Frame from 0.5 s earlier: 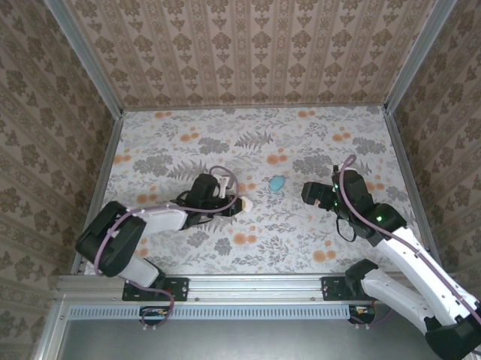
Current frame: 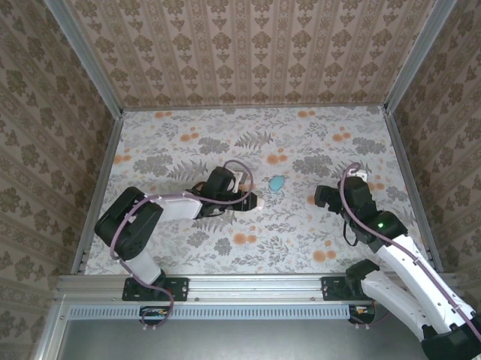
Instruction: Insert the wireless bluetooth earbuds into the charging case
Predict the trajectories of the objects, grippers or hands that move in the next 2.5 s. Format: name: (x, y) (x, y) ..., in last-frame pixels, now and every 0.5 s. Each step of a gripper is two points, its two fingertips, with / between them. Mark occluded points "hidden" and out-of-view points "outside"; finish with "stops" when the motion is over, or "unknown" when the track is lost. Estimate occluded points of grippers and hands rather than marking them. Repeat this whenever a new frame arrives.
robot's left gripper: (246, 200)/(256, 201) (198, 174)/(221, 178) (147, 181)/(174, 181) (150, 173)/(176, 175) (146, 168)/(171, 169) (146, 168)/(172, 169)
robot's right gripper: (323, 189)/(352, 195) (332, 181)/(362, 184) (330, 174)/(357, 177) (329, 168)/(355, 171) stops

